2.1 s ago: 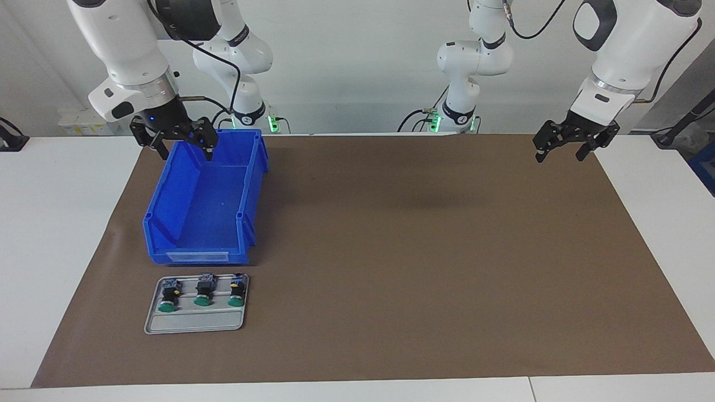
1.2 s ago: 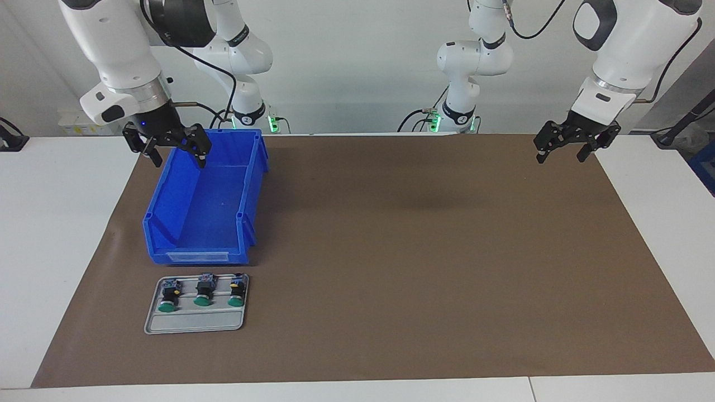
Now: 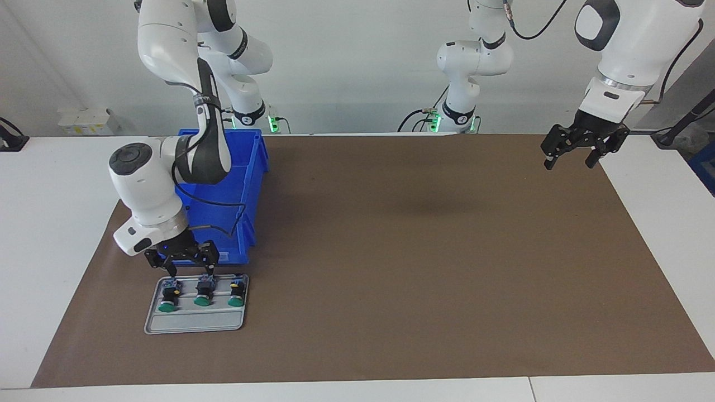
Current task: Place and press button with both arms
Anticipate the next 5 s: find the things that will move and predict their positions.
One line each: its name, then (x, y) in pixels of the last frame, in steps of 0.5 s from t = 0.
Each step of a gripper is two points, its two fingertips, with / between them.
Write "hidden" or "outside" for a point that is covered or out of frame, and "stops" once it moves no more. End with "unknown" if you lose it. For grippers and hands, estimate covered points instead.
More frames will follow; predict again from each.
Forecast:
green push button: (204, 289) (204, 289) (203, 289) (201, 287) (233, 268) (294, 252) (358, 236) (397, 225) (403, 222) (405, 227) (405, 229)
robot's left gripper: (551, 166)/(590, 164) (546, 161)/(584, 159) (547, 160)/(585, 158) (547, 159)/(585, 157) (547, 159)/(585, 157) (547, 159)/(585, 157) (547, 159)/(585, 157) (547, 159)/(585, 157) (546, 159)/(584, 157) (541, 159)/(580, 158) (536, 158)/(578, 162)
robot's right gripper: (175, 273)/(209, 271) (186, 283)/(216, 281) (197, 286)/(213, 286) (191, 285)/(206, 284) (223, 262)/(239, 261) (320, 234)/(334, 233) (377, 218)/(390, 220) (397, 220)/(405, 229) (405, 218)/(407, 229) (411, 223)/(411, 233) (408, 220)/(410, 235)

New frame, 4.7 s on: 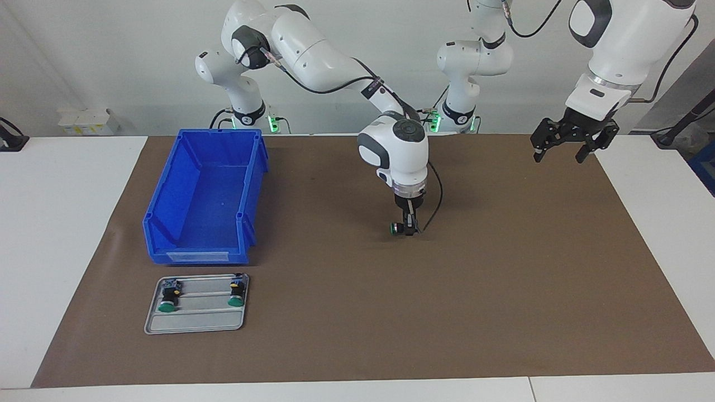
robot's left gripper: (540, 158)/(580, 159) (532, 158)/(574, 166) (513, 150)/(547, 171) (488, 143)/(516, 167) (483, 142)/(511, 166) (478, 151)/(503, 176) (449, 170)/(467, 195) (419, 192)/(429, 217) (393, 213)/(399, 236) stops
robot's right gripper: (409, 224)/(409, 235) (409, 215)/(411, 236) (387, 206)/(396, 229) (314, 192)/(333, 211) (235, 181)/(264, 193) (176, 168)/(214, 172) (156, 161)/(196, 164) (155, 161)/(196, 163) (160, 161)/(201, 163) (166, 162)/(207, 162) (167, 162)/(208, 162)

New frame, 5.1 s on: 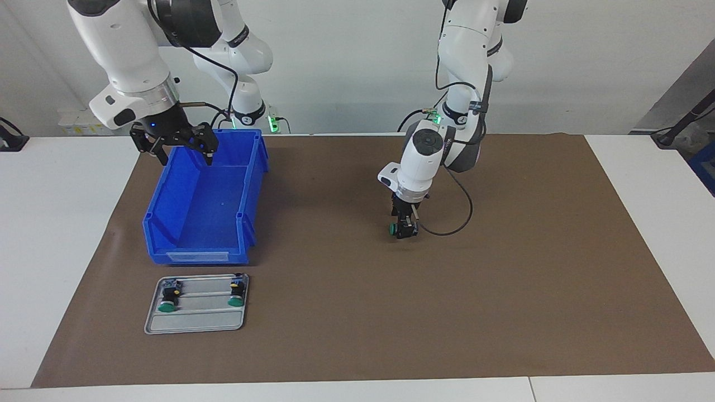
robot's left gripper: (394, 216)/(400, 237) (394, 218)/(399, 237) (394, 218)/(399, 237) (395, 222)/(398, 236) (395, 226)/(398, 235) (396, 227)/(399, 236) (397, 229)/(401, 238) (404, 233)/(409, 242) (411, 234)/(416, 244) (413, 231)/(418, 241) (407, 224)/(412, 234)

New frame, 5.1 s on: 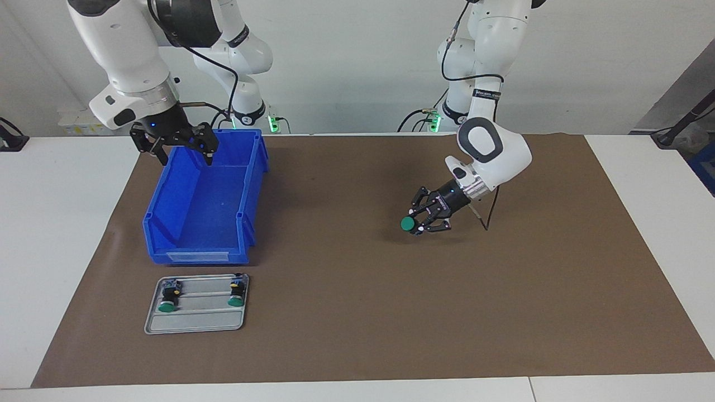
green push button: (412, 226) (404, 218) (393, 211) (393, 209) (389, 205) (395, 209) stops
robot's left gripper: (406, 223)/(412, 233) (398, 216)/(404, 225) (388, 207)/(393, 217) (389, 205)/(394, 215) (385, 200)/(389, 209) (391, 203)/(395, 213) (390, 200)/(397, 215) (390, 196)/(400, 217) (391, 194)/(402, 218) (394, 194)/(406, 218) (430, 195)/(443, 220)

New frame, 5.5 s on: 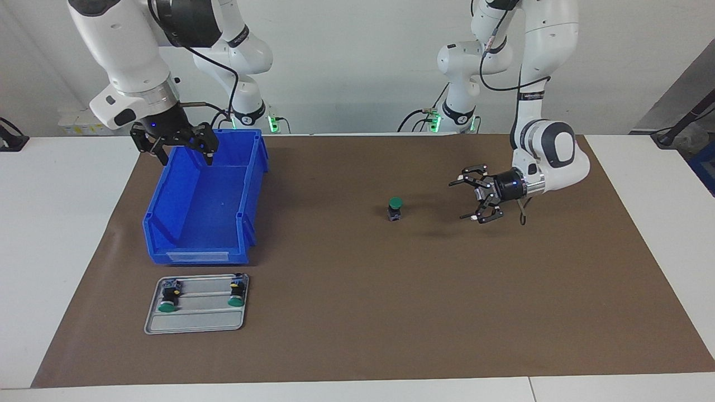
robot's left gripper: (453, 186)/(463, 216) (463, 163)/(475, 196) (426, 167)/(447, 191) (397, 175)/(421, 186) (410, 178)/(413, 180) (410, 182)/(411, 182) (404, 192)/(404, 192) (399, 199)/(399, 199) stops

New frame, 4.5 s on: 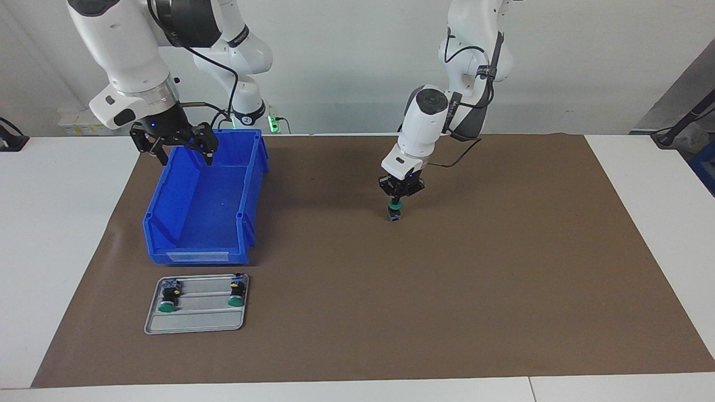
green push button: (395, 209) (395, 209) (395, 209) (395, 209) (395, 209) (395, 209) (395, 209) (395, 209) (395, 209) (385, 212) (336, 208)
robot's left gripper: (394, 202)/(394, 202) (395, 203)/(395, 203) (421, 198)/(421, 199) (521, 192)/(521, 192) (556, 158)/(559, 158) (540, 160)/(573, 161) (538, 163)/(576, 164) stops
robot's right gripper: (167, 162)/(208, 162) (169, 162)/(210, 162) (177, 162)/(219, 161) (235, 170)/(275, 169) (307, 186)/(343, 184) (351, 198)/(383, 198) (374, 202)/(404, 202) (381, 210)/(408, 211) (387, 214)/(400, 214) (382, 216)/(394, 217) (332, 214)/(345, 215)

